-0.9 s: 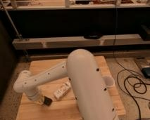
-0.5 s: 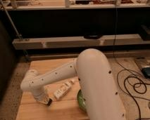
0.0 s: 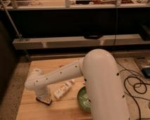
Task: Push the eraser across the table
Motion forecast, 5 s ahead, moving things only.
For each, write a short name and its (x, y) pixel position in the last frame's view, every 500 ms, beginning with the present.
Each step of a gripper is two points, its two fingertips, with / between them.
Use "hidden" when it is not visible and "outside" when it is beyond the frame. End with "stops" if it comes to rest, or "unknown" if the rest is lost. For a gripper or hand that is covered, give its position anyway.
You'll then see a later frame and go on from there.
robot's right gripper: (49, 99)/(47, 102) (44, 100)/(43, 102) (46, 104)/(45, 105) (49, 107)/(48, 108) (52, 108)/(51, 109) (51, 108)/(50, 109) (49, 107)/(49, 108) (51, 106)/(49, 109) (53, 107)/(53, 108) (53, 102)/(53, 103) (51, 100)/(50, 102)

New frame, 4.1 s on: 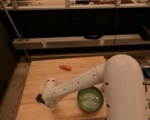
black eraser: (44, 100) (43, 100) (41, 99) (40, 99) (38, 99) (37, 98) (35, 98) (35, 98) (35, 98) (34, 98) (31, 97)
robot's right gripper: (53, 107)/(53, 108) (53, 101)/(53, 103) (50, 100)/(50, 101) (48, 99)/(47, 100) (46, 98)/(45, 99) (45, 97)/(45, 98) (43, 95)/(43, 96) (43, 94)/(42, 96) (45, 98)/(44, 99) (43, 98)/(43, 99) (40, 97)/(39, 98)

